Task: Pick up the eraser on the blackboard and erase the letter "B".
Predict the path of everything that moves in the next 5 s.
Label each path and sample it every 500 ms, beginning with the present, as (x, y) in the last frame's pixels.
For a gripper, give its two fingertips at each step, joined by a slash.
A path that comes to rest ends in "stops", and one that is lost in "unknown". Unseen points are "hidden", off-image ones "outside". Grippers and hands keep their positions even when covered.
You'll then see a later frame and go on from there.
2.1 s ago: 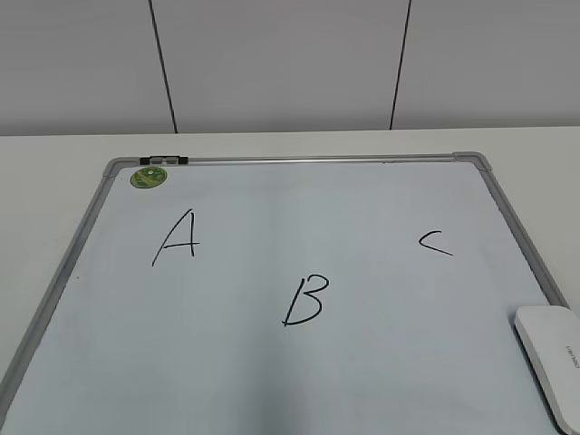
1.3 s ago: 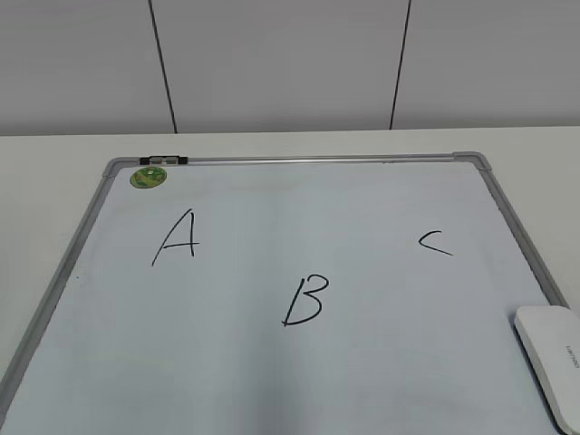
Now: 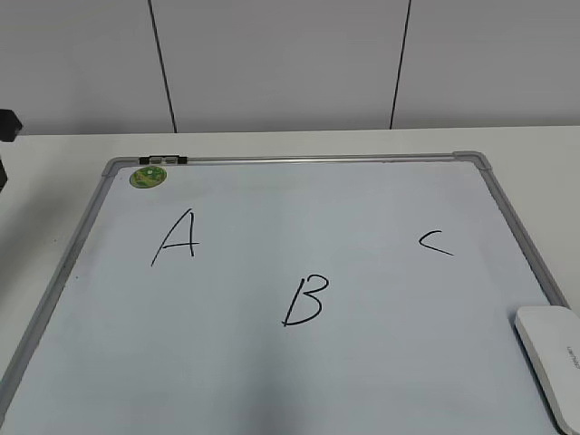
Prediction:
robot's left gripper: (35, 161)/(63, 163) (69, 206)/(93, 208) (91, 218)/(113, 220) (96, 240)/(117, 241) (97, 241)/(118, 243) (102, 244)/(113, 245) (108, 244)/(112, 244) stops
robot's right gripper: outside outside outside outside outside outside outside outside outside outside (571, 366)/outside

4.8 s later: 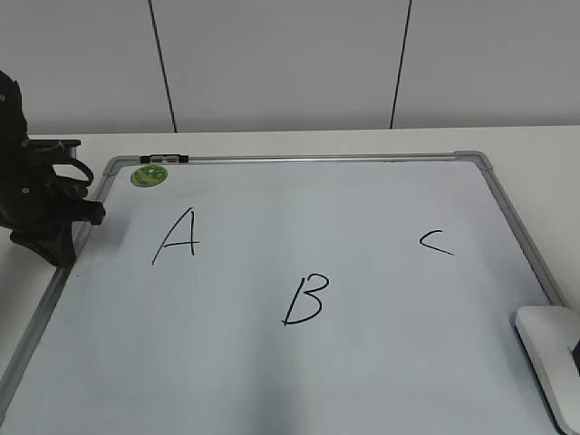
white board eraser: (565, 367) (565, 367) (565, 367) (565, 367) (565, 367) (546, 342) (438, 306) (356, 283) (340, 283) (324, 293) (308, 304)
robot's right gripper: outside (558, 369)/outside (548, 373)/outside (534, 372)/outside (536, 372)/outside (515, 349)/(567, 352) (400, 300)/(444, 293) (324, 285)/(364, 274) (312, 287)/(351, 274) (300, 294)/(339, 279) (257, 324)/(297, 304)

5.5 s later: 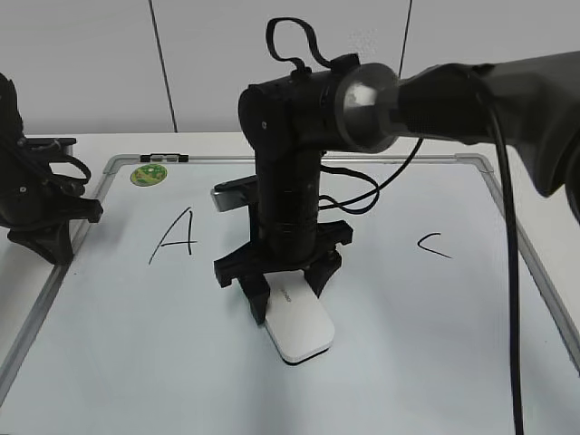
white board eraser: (293, 314) (310, 299) (327, 283) (327, 281) (292, 311) (326, 241) (459, 225) (543, 246) (551, 264) (543, 256) (534, 244)
robot's right gripper: (265, 316)/(307, 299) (303, 288)/(344, 274) (334, 270)/(374, 256) (292, 294)/(331, 273) (251, 325)/(293, 303) (284, 248)/(328, 233) (429, 216)/(479, 206) (520, 252)/(575, 250) (516, 266)/(565, 271) (507, 257)/(553, 262) (504, 246)/(547, 246)

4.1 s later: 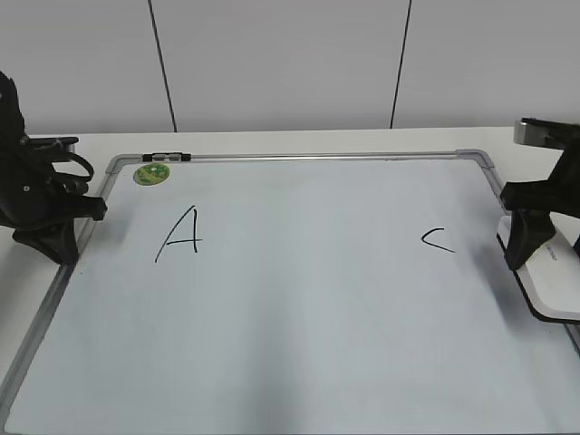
white board eraser: (550, 266) (541, 254) (533, 242) (530, 253) (526, 263) stops
robot's left gripper: (117, 242)/(119, 242) (117, 242)/(120, 242) (117, 242)/(120, 242) (117, 242)/(120, 242) (117, 242)/(120, 242) (102, 234)/(123, 235) (74, 219)/(113, 222) (51, 182)/(93, 184) outside/(16, 223) outside outside
robot's right gripper: (516, 267)/(564, 271) (504, 260)/(550, 264) (502, 242)/(546, 243) (500, 259)/(543, 259) (494, 260)/(544, 260) (496, 253)/(550, 254) (508, 240)/(561, 241) (520, 222)/(572, 220) (533, 253)/outside outside outside

